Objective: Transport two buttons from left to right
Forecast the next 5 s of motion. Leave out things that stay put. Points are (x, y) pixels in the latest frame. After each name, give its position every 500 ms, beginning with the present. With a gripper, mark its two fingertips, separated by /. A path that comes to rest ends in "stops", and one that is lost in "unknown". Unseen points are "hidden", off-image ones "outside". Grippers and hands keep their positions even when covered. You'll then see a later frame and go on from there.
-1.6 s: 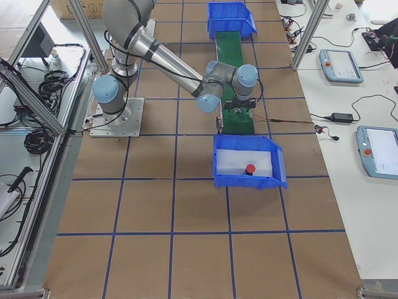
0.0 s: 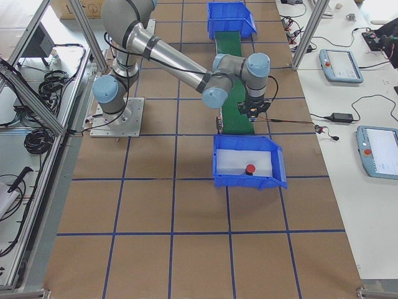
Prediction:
yellow push button: (252, 117) (253, 130) (253, 144) (252, 152) (251, 154) (249, 156) stops
robot gripper: (249, 118)/(256, 118) (249, 132)/(256, 132) (250, 145)/(257, 145) (249, 152)/(258, 152) (246, 150)/(260, 150) (243, 148)/(263, 148) (238, 123)/(260, 127) (233, 83)/(254, 91) (228, 59)/(244, 69) (225, 40)/(235, 52) (227, 35)/(229, 48)

